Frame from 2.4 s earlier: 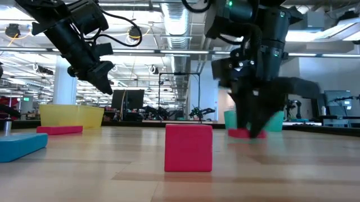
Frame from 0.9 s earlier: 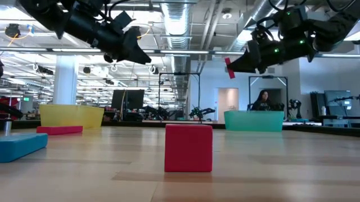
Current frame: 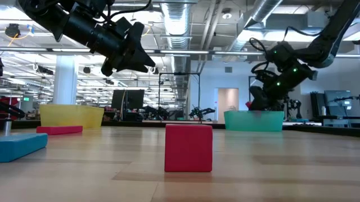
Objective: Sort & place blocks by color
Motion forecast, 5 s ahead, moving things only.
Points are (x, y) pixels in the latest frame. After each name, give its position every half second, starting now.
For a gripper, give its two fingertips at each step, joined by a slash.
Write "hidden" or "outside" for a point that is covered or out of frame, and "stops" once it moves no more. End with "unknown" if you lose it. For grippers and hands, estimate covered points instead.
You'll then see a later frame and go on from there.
flat red block: (254, 109) (252, 119) (250, 128) stops
long red block: (60, 130) (60, 130) (60, 130) (60, 130) (60, 130) (60, 130) (60, 130) (62, 130) (73, 131) (116, 133) (116, 133)
robot's left gripper: (148, 70)/(155, 65) (140, 63)/(147, 58) (144, 73)/(148, 73) (138, 36)/(141, 33) (123, 51)/(126, 49) (95, 66)/(98, 64) (79, 62)/(84, 59) (64, 59)/(71, 56) (66, 63)/(72, 61) stops
robot's right gripper: (249, 110)/(255, 110) (234, 86)/(239, 88) (221, 64)/(223, 66) (201, 36)/(203, 41) (182, 52)/(185, 57) (156, 67)/(161, 75) (102, 74)/(109, 76) (67, 108)/(72, 108) (92, 134)/(93, 135) (133, 102)/(134, 103) (148, 109)/(155, 111)

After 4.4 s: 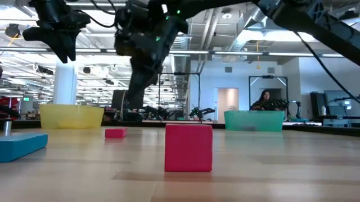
long red block: (116, 133) (116, 133) (116, 133) (116, 133) (137, 134) hidden hidden hidden hidden (23, 130) (23, 130)
robot's left gripper: (66, 63)/(73, 61) (67, 63)/(73, 61) (71, 71)/(74, 69) (82, 77)/(83, 75) (76, 78)/(78, 77) (75, 79)/(77, 77) (73, 79)/(75, 78) (70, 82)/(72, 82) (73, 81)/(75, 80) (83, 77)/(85, 75) (74, 72)/(77, 70)
robot's right gripper: (131, 100)/(131, 101) (144, 107)/(150, 109) (159, 104)/(171, 108) (114, 103)/(133, 113) (127, 133)/(149, 134) (191, 111)/(208, 109) (186, 124)/(211, 130) (181, 135)/(205, 139) (192, 138)/(201, 138) (181, 120)/(183, 121) (123, 88)/(131, 92)

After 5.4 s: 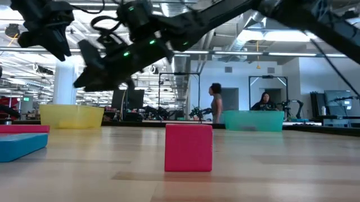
long red block: (23, 130) (23, 130) (23, 130) (23, 130) (23, 130) (23, 130) (23, 130) (148, 94) (222, 80) (242, 98) (238, 126)
robot's left gripper: (65, 61)/(69, 57) (53, 63)/(59, 60) (48, 68)/(53, 64) (59, 80)/(63, 79) (39, 114)/(42, 112) (33, 121)/(36, 122) (23, 135)/(23, 136) (154, 95)/(156, 91) (226, 76)/(230, 72) (239, 89)/(246, 86) (236, 89)/(244, 82)
robot's right gripper: (76, 85)/(87, 90) (53, 107)/(54, 108) (80, 78)/(81, 78) (128, 61)/(128, 61) (182, 55)/(182, 56) (187, 55)/(187, 55) (190, 39)/(190, 40) (215, 9)/(215, 9) (223, 4)/(223, 5) (240, 13)/(240, 13) (245, 11)/(245, 11)

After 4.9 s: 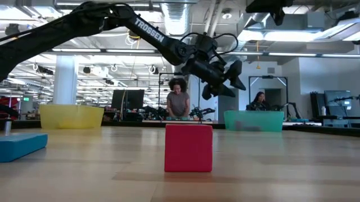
red cube: (188, 148) (188, 148) (188, 148) (188, 148) (188, 148) (188, 148) (172, 145) (176, 147) (196, 105) (228, 52) (231, 53)
robot's left gripper: (237, 93)/(246, 87) (211, 76)/(216, 74) (201, 85)/(203, 84) (160, 73)/(161, 70) (130, 76)/(123, 64) (119, 97)/(103, 86) (119, 96)/(102, 84) (122, 94)/(104, 81) (138, 79)/(126, 63) (184, 49)/(188, 30) (206, 54)/(212, 33)
robot's right gripper: (246, 9)/(246, 9) (246, 39)/(246, 40) (255, 61)/(255, 61) (247, 66)/(247, 68) (222, 79)/(215, 107) (206, 117)/(202, 134) (200, 133)/(192, 142) (185, 147)/(179, 154) (200, 110)/(200, 115) (239, 57)/(239, 59) (235, 53)/(235, 54)

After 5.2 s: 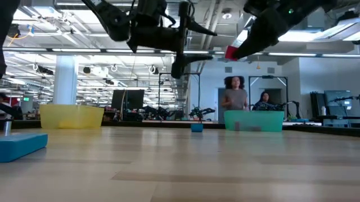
red cube: (232, 53) (225, 61) (221, 64) (219, 62) (219, 60) (220, 63) (224, 77) (234, 92) (237, 117) (236, 125) (236, 126)
robot's left gripper: (213, 55)/(217, 34) (216, 63)/(221, 44) (219, 64)/(223, 49) (216, 66)/(219, 56) (213, 69)/(218, 53) (221, 65)/(224, 53) (221, 70)/(223, 65) (239, 96)/(241, 90) (231, 100)/(236, 94) (208, 79)/(211, 77) (172, 59)/(175, 59)
robot's right gripper: (233, 57)/(233, 58) (226, 65)/(226, 65) (221, 65)/(222, 65) (220, 67)/(221, 66) (218, 63)/(219, 62) (219, 64)/(220, 62) (220, 65)/(222, 63) (235, 69)/(243, 65) (239, 75)/(249, 73) (224, 83)/(230, 89) (195, 108)/(201, 112)

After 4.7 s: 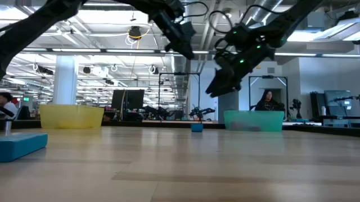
small blue block: (197, 128) (196, 127) (192, 128) (189, 127) (186, 127) (186, 126) (152, 94) (124, 68) hidden hidden (68, 17)
robot's left gripper: (191, 58)/(193, 58) (167, 65)/(170, 64) (156, 77)/(159, 75) (140, 78)/(144, 76) (150, 70)/(155, 66) (143, 45)/(148, 40) (122, 29)/(128, 23) (107, 37)/(110, 33) (90, 24)/(91, 17) (74, 32)/(74, 22) (58, 47)/(62, 33)
robot's right gripper: (206, 93)/(211, 97) (194, 121)/(198, 124) (192, 130)/(195, 131) (185, 124)/(186, 125) (185, 125)/(186, 126) (183, 130)/(185, 131) (166, 109)/(168, 112) (99, 49)/(102, 55) outside outside (37, 24)/(44, 29)

